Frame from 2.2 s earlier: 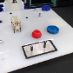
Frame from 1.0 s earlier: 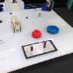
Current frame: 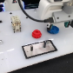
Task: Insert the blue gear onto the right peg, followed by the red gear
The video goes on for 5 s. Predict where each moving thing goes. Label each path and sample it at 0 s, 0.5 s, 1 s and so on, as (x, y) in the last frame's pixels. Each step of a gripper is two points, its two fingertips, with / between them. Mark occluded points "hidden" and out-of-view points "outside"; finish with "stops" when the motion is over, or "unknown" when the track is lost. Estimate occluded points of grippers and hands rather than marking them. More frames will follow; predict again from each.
blue gear: (53, 30) (53, 30) (54, 30) (56, 29) (56, 28) (56, 28) (54, 30) (51, 36) (49, 41) (47, 41) (47, 41)
gripper: (47, 32)/(64, 30) (44, 36)/(61, 34) (44, 36)/(61, 34) (47, 35)/(58, 34) (49, 33)/(61, 31) (46, 33)/(60, 31) (44, 34)/(59, 33) (40, 42)/(57, 40) (34, 49)/(51, 47) (33, 49)/(51, 47) (33, 46)/(50, 44)

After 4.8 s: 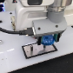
blue gear: (47, 40) (46, 41) (46, 44) (45, 46) (45, 46) stops
gripper: (34, 45)/(51, 43) (32, 47)/(49, 45) (32, 50)/(49, 48) (32, 55)/(48, 53) (34, 51)/(53, 48) (33, 36)/(58, 34) (29, 29)/(51, 27) (26, 32)/(47, 30) (25, 34)/(45, 32) (23, 35)/(43, 34) (18, 37)/(39, 36)

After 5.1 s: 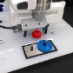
red gear: (37, 34) (37, 34) (36, 34) (37, 32) (40, 30) (43, 31) (46, 35) (46, 40) stops
gripper: (18, 38)/(39, 36) (18, 39)/(39, 37) (22, 39)/(37, 37) (26, 36)/(36, 35) (29, 32)/(40, 31) (32, 33)/(43, 32) (34, 39)/(46, 38) (33, 45)/(45, 43) (33, 45)/(45, 43) (33, 44)/(45, 42) (33, 44)/(45, 43)

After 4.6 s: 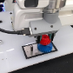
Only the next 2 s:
red gear: (45, 40) (46, 40) (46, 40) (46, 41) (46, 42)
gripper: (33, 44)/(45, 43) (33, 44)/(45, 43) (34, 44)/(45, 43) (34, 45)/(45, 44) (33, 48)/(45, 47)

